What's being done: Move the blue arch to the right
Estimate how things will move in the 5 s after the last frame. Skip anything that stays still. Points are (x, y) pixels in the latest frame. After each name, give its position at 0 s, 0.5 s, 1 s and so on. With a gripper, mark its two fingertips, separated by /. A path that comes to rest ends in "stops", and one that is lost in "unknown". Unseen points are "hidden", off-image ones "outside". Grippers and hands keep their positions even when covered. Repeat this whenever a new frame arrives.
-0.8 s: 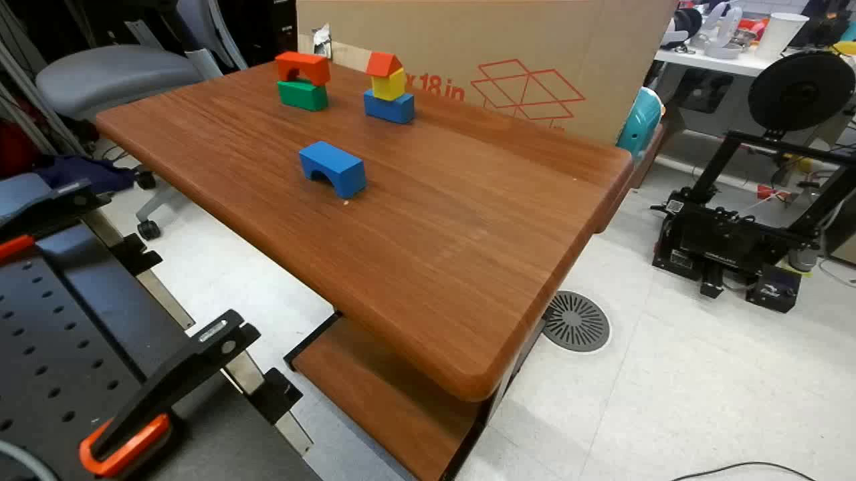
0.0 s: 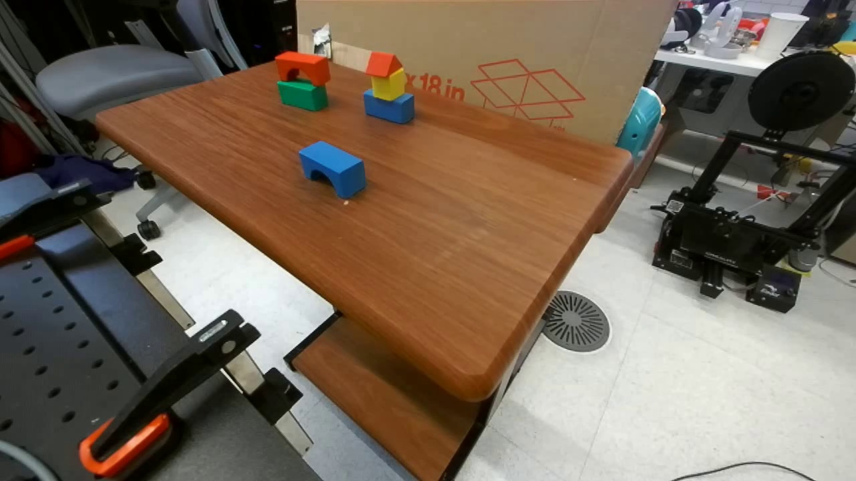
blue arch block: (333, 168) (333, 168) (333, 168) (333, 168) (333, 168) (333, 168) (333, 168) (339, 161) (390, 138) (460, 132) (489, 144)
gripper: outside outside outside outside (364, 83)/(286, 57) (372, 146)/(309, 115) (366, 177)/(309, 144) (364, 178)/(326, 154) (412, 154)/(371, 133) (506, 136)/(457, 115) (517, 174)/(471, 152)

